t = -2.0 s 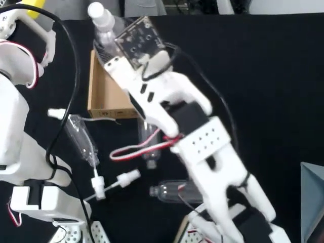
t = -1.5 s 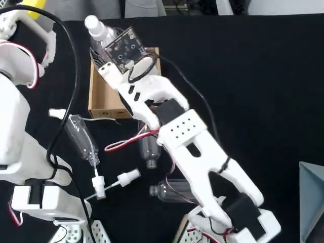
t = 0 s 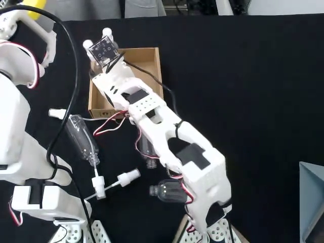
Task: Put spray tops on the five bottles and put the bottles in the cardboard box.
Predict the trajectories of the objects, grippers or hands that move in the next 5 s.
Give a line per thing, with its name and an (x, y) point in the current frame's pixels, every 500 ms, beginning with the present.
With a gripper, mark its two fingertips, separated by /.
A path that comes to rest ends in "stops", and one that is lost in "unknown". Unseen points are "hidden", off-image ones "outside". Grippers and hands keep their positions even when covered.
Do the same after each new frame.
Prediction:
clear bottle with white spray top: (99, 64) (99, 62) (100, 64) (101, 69) (101, 70) (103, 70) (105, 70) stops
right gripper: (90, 71)/(108, 58) (88, 67)/(107, 55) (88, 68)/(107, 56) (89, 72)/(108, 61) (90, 72)/(109, 62) (92, 72)/(113, 61) (95, 77)/(116, 64) (97, 81)/(120, 66) (98, 77)/(121, 65) (100, 77)/(124, 66) (100, 70)/(124, 61)

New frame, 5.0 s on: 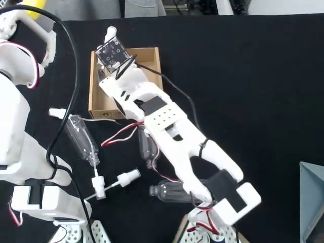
clear plastic bottle: (150, 142) (150, 142) (150, 142) (150, 142) (150, 142) (150, 143) (147, 147) (160, 147) (162, 142) (158, 140) (155, 138)
right gripper: (100, 70)/(124, 61) (102, 71)/(124, 59) (106, 84)/(123, 65) (116, 98)/(126, 77) (125, 111)/(131, 90) (131, 122)/(137, 103) (137, 138)/(143, 120) (161, 118)/(162, 100) (178, 110)/(176, 91) (175, 110)/(173, 91) (169, 116)/(169, 97)

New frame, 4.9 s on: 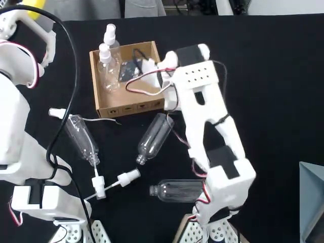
clear plastic bottle: (155, 138) (155, 138) (155, 139) (153, 139) (154, 142) (155, 144) (155, 143) (152, 139) hidden hidden (162, 43)
right gripper: (173, 111)/(171, 92) (155, 137)/(161, 118) (153, 144)/(159, 125) (153, 146)/(155, 126) (155, 150)/(154, 129) (152, 154)/(152, 133) (150, 153)/(150, 133) (147, 146)/(147, 127) (146, 133)/(146, 113) (147, 108)/(152, 89) (152, 58)/(169, 43)

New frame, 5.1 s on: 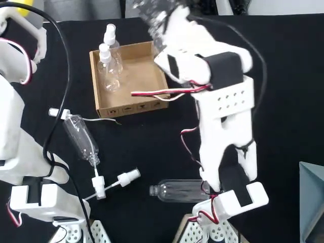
clear plastic bottle: (162, 43) (185, 35) (188, 25) (193, 18) stops
left gripper: outside outside outside outside outside (33, 26)/(27, 24) (43, 55)/(37, 54) (47, 92)/(39, 86) (48, 118)/(38, 108) (52, 121)/(43, 107) (54, 117)/(48, 102)
right gripper: (153, 47)/(173, 32) (167, 30)/(194, 18) (167, 18)/(199, 6) (171, 9)/(208, 0) stops

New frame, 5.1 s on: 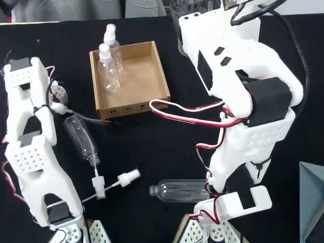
clear plastic bottle: (193, 18) (193, 18) (193, 18) (193, 18) (193, 18) (193, 18) (193, 18) (193, 18) (192, 18) (181, 23) (147, 30)
white spray top with tube: (71, 112) (68, 114) (67, 114) (65, 122) (57, 106) (49, 90) (52, 63) (58, 38) (58, 22) (56, 18) (64, 15)
clear plastic bottle: (82, 140) (82, 140) (82, 140) (73, 147) stops
left gripper: (55, 116)/(49, 101) (54, 118)/(51, 105) (54, 118)/(52, 106) (54, 117)/(55, 108) (44, 100)/(46, 91) (35, 83)/(37, 75) (38, 56)/(39, 49) (44, 29)/(43, 23) (42, 12)/(39, 6) (41, 7)/(37, 2) (51, 3)/(46, 0)
right gripper: (171, 8)/(207, 0) (171, 8)/(207, 0) (171, 8)/(207, 0) (171, 8)/(207, 0) (171, 8)/(207, 0) (171, 8)/(207, 0) (171, 8)/(207, 0) (171, 8)/(207, 0) (170, 8)/(206, 0) (162, 14)/(195, 3) (135, 36)/(160, 18)

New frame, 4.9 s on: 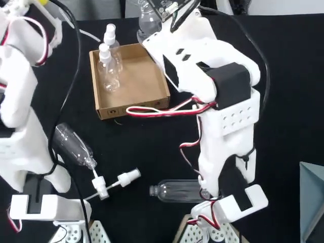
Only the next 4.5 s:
clear plastic bottle: (151, 28) (133, 39) (121, 53) (113, 62) (112, 63) (112, 65) (112, 74) (109, 77) (113, 76) (120, 75)
white spray top with tube: (66, 15) (58, 14) (58, 14) (58, 14) (52, 17) (39, 20) (37, 21) (52, 24) (57, 25) (57, 25)
left gripper: (53, 3)/(48, 0) (46, 2)/(40, 0) (46, 2)/(40, 0) (46, 2)/(40, 0) (38, 4)/(32, 1) (18, 6)/(11, 2) (14, 6)/(7, 2) (29, 9)/(23, 5) (35, 11)/(29, 5) (35, 11)/(29, 6)
right gripper: (138, 33)/(164, 15) (122, 50)/(144, 29) (111, 68)/(129, 42) (105, 79)/(120, 49) (105, 81)/(120, 50) (105, 83)/(119, 51) (105, 92)/(119, 59) (101, 91)/(116, 58) (103, 90)/(119, 56) (108, 90)/(124, 53)

